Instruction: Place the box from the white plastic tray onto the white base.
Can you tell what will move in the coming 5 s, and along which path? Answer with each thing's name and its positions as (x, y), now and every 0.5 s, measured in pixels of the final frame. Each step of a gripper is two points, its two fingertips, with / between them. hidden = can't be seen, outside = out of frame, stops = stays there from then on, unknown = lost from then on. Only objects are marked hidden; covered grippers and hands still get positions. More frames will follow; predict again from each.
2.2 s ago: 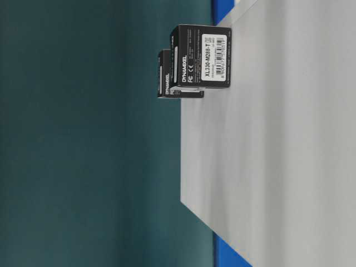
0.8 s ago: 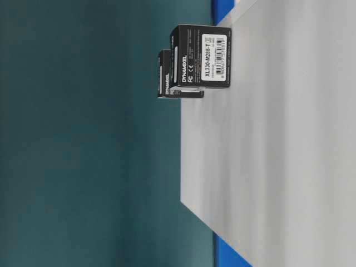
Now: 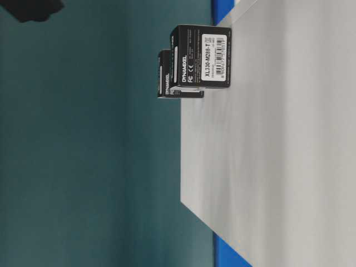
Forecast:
black and white Dynamixel box: hidden hidden hidden hidden hidden hidden (161, 5) (187, 15) (214, 26) (230, 34) (231, 33)

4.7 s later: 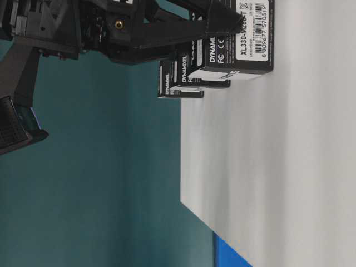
black robot gripper: (243, 23)/(219, 42) (245, 16)/(221, 37) (245, 16)/(221, 37) (235, 24)/(209, 47) (164, 48)/(149, 67) (60, 50)/(52, 58) outside outside outside outside outside

